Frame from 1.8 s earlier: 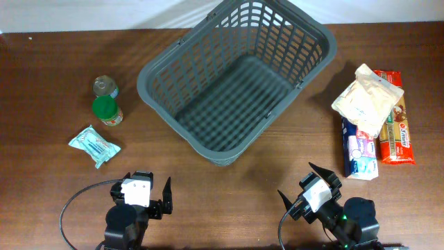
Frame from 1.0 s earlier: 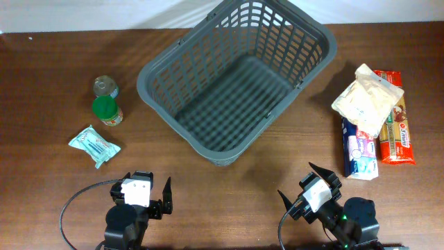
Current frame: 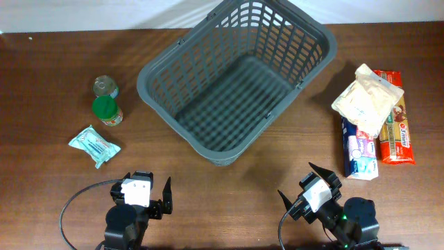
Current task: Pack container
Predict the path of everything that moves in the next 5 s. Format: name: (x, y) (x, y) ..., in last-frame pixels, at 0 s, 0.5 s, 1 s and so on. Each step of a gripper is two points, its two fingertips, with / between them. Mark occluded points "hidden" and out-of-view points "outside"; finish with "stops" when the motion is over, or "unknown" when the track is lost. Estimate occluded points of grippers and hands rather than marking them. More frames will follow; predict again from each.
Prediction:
robot's left gripper: (133, 176)/(169, 179) (133, 176)/(169, 179) (133, 176)/(169, 179) (133, 176)/(169, 179) (133, 176)/(169, 179) (133, 176)/(169, 179) (133, 176)/(169, 179) (130, 173)/(166, 176) (144, 158)/(180, 169) (145, 141)/(184, 157) (190, 142)/(224, 177)
robot's right gripper: (280, 190)/(307, 166) (280, 190)/(307, 166) (280, 190)/(307, 166) (280, 190)/(307, 166) (280, 190)/(307, 166) (280, 190)/(307, 165) (280, 180)/(306, 170) (290, 175)/(290, 175) (295, 153)/(295, 153) (311, 121)/(311, 121) (335, 121)/(335, 121)

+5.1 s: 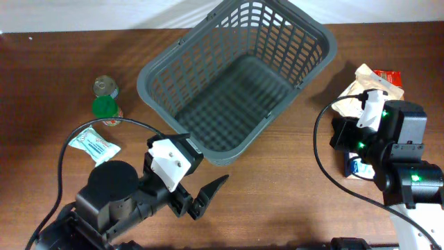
grey plastic basket: (237, 81) (237, 81) (237, 81) (237, 81) (237, 81) (237, 81) (232, 74) (219, 67) (217, 67) stops
robot's left gripper: (192, 140)/(225, 176) (177, 120)/(177, 120) (180, 95)/(180, 95) (225, 142)/(225, 142) (246, 178)/(246, 178) (255, 175)/(255, 175) (233, 151)/(233, 151) (200, 137)/(200, 137) (197, 132)/(197, 132) (175, 141)/(175, 141) (175, 142)/(175, 142)
robot's right gripper: (335, 121)/(335, 121) (334, 124)/(334, 124) (332, 128)/(332, 128) (333, 126)/(333, 126) (332, 119)/(332, 119) (332, 118)/(332, 118) (332, 118)/(332, 118) (330, 118)/(330, 118) (316, 67)/(316, 67) (275, 41)/(275, 41) (284, 52)/(284, 52)

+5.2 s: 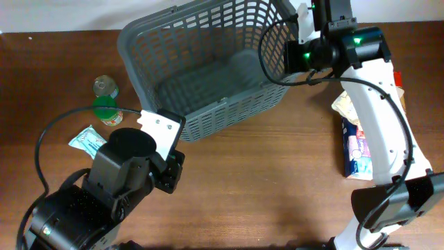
grey plastic basket: (216, 67) (221, 69) (232, 72) (232, 72) (232, 72) (232, 72) (232, 72) (234, 73) stops
robot's left gripper: (175, 142)/(175, 142) (175, 142)/(175, 142) (175, 142)/(175, 142) (169, 140)/(169, 140) (124, 127)/(124, 127) (105, 108)/(105, 108) (125, 98)/(125, 98) (122, 98)/(122, 98) (121, 101)/(121, 101) (115, 145)/(115, 145) (116, 158)/(124, 160)
robot's right gripper: (288, 60)/(288, 60) (292, 75)/(292, 75) (297, 93)/(297, 93) (317, 84)/(317, 84) (347, 67)/(347, 67) (349, 64)/(349, 64) (304, 81)/(304, 81) (297, 103)/(297, 103) (306, 86)/(306, 86) (393, 70)/(393, 70) (411, 77)/(411, 77)

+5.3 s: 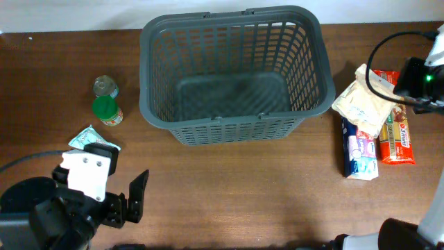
beige food pouch: (368, 100) (368, 100) (368, 100) (367, 102) (365, 101) (366, 94) (372, 72) (394, 28) (315, 37) (300, 51) (273, 78)
robot's left gripper: (98, 162)/(147, 174) (101, 173)/(149, 184) stops
robot's right gripper: (404, 84)/(404, 84) (398, 78)/(398, 78) (368, 71)/(401, 82) (350, 80)/(378, 90) (356, 89)/(360, 91) (357, 88)/(357, 88) (371, 56)/(371, 56) outside (309, 4)/(309, 4) (285, 33)/(285, 33) (273, 41)/(298, 34)

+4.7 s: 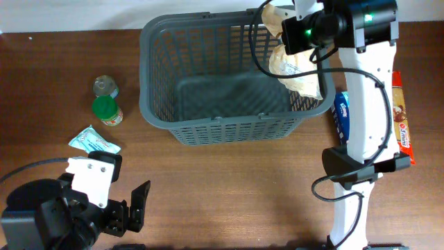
beige food pouch: (293, 57) (260, 92) stops
Kleenex tissue multipack: (357, 136) (357, 136) (357, 136) (357, 136) (357, 136) (357, 136) (357, 136) (356, 136) (355, 137) (375, 100) (394, 63)
robot's right gripper: (285, 38)/(285, 38) (273, 41)/(300, 33) (358, 20)/(394, 18) (399, 45)/(433, 48) (356, 89)/(383, 87) (335, 109)/(360, 105) (330, 111)/(358, 106) (331, 113)/(358, 109) (334, 114)/(353, 112) (344, 100)/(358, 100) (387, 29)/(404, 30)

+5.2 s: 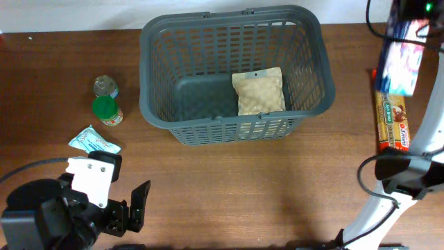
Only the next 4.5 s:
Kleenex tissue multipack: (402, 49) (320, 48) (252, 53) (237, 86) (227, 109) stops
robot's right gripper: outside outside (212, 50)/(217, 32) (207, 83)/(214, 46) (228, 70)/(240, 27) (374, 16)/outside (393, 58)/(426, 59) (380, 84)/(408, 91) (373, 96)/(400, 103) (380, 99)/(398, 104)

